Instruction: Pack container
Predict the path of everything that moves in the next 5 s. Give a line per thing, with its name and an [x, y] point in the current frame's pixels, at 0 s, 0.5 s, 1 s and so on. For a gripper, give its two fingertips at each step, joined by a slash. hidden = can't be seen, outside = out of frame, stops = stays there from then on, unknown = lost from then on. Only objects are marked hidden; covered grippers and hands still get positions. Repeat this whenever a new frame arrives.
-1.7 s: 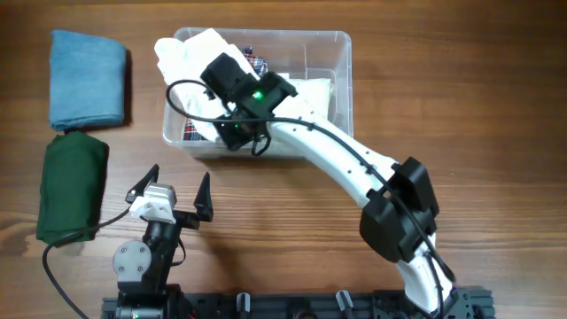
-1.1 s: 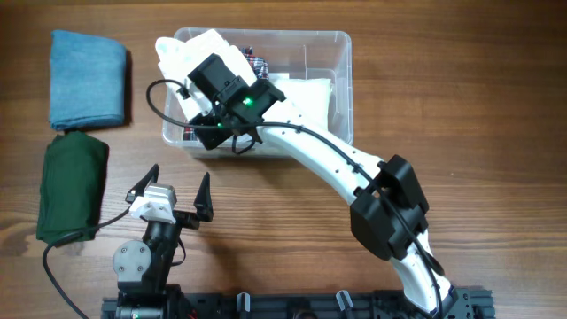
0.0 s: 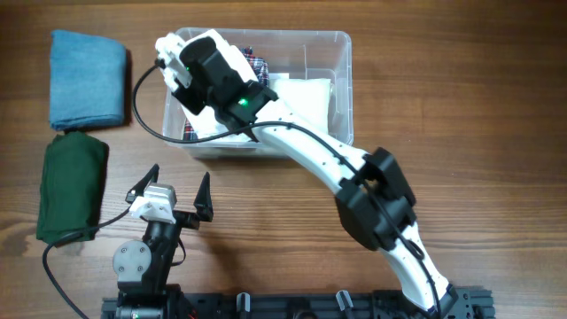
white garment: [213, 85] [217, 87] [221, 89] stops
robot's left gripper: [159, 166]/[206, 174] [159, 166]/[206, 174] [159, 166]/[206, 174] [159, 166]/[206, 174] [159, 166]/[206, 174] [159, 166]/[206, 174] [158, 166]/[206, 174] [139, 173]/[188, 169] [83, 195]/[135, 172] [67, 199]/[113, 177] [63, 207]/[109, 195]
robot's right gripper: [179, 77]/[180, 75] [200, 74]/[202, 71] [201, 75]/[204, 72] [203, 79]/[206, 76] [201, 77]/[233, 53] outside outside stops

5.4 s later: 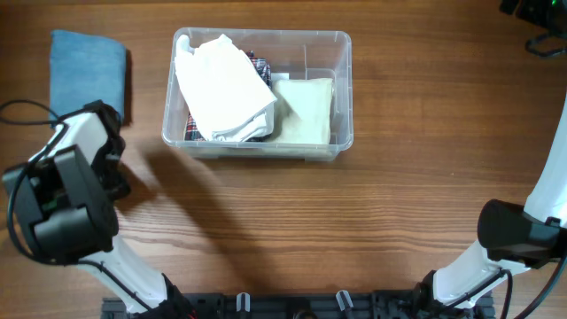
dark green garment: [72, 187] [72, 187] [74, 186] [98, 166] [156, 124] [231, 101] [306, 78] [316, 84] [310, 97] [306, 101] [307, 102]
robot's left gripper: [61, 210]/[106, 204] [50, 188]/[90, 193] [83, 185]/[84, 184] [102, 158]/[103, 157] [128, 98]/[130, 98] [258, 61]/[259, 62] [314, 73]/[315, 74] [312, 90]/[312, 91] [304, 73]/[306, 85] [292, 53]/[299, 60] [307, 80]/[308, 81]

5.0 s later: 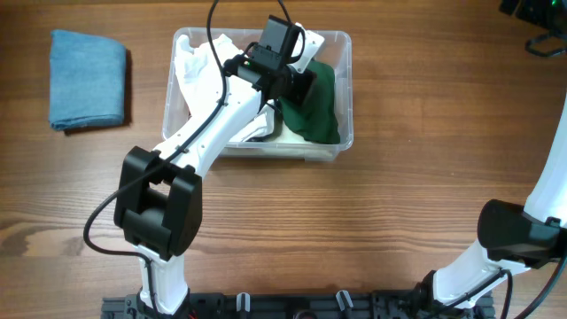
folded blue jeans: [87, 80] [87, 80] [87, 80] [87, 80] [87, 80] [87, 80] [75, 82] [57, 86] [53, 90] [86, 75] [118, 37]
robot's left gripper: [307, 80]/[308, 81] [293, 95]/[293, 95] [287, 61]/[297, 67] [143, 43]/[193, 46] [82, 58]/[131, 55] [92, 85]/[134, 86] [79, 86]/[119, 89] [75, 102]/[80, 102] [79, 106]/[81, 106] [105, 88]/[108, 87] [117, 49]/[119, 48]

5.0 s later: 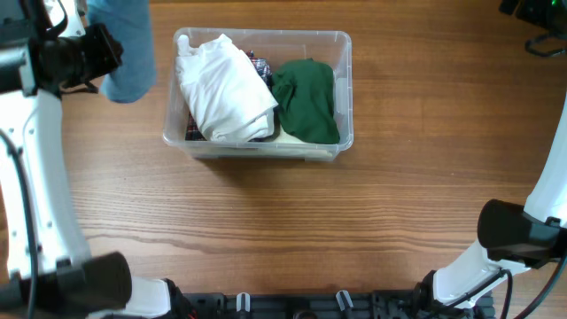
folded blue jeans: [118, 37] [235, 31] [278, 35] [322, 40] [316, 50] [317, 60] [313, 68] [307, 73] [301, 78] stops
robot's left gripper: [117, 49]/[119, 48] [220, 38]/[222, 38] [299, 53]/[300, 53] [315, 47]/[316, 48] [297, 59]/[298, 59] [299, 72]/[299, 72] [292, 81]/[299, 75] [256, 76]/[269, 69] [243, 57]/[262, 53] [291, 51]/[291, 51] [295, 61]/[295, 61]

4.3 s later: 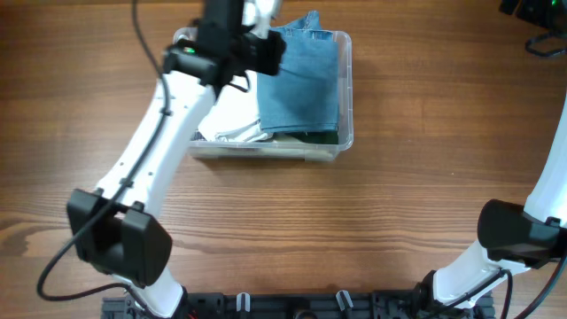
robot's left gripper: [279, 44]/[283, 45] [293, 56]/[293, 56] [295, 63]/[295, 63] [295, 67]/[295, 67] [264, 39]/[307, 54] [213, 89]/[266, 106] [147, 85]/[206, 87] [129, 139]/[182, 142] [143, 161]/[191, 164] [145, 170]/[190, 168] [144, 170]/[189, 168]

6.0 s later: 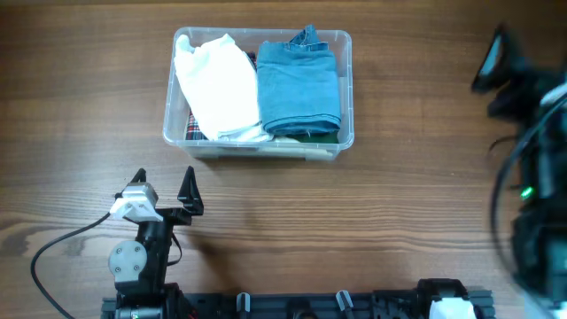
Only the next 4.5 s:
robot's right gripper: [496, 31]/[564, 48] [435, 139]/[492, 143] [411, 159]/[462, 156] [395, 166]/[443, 158] stops

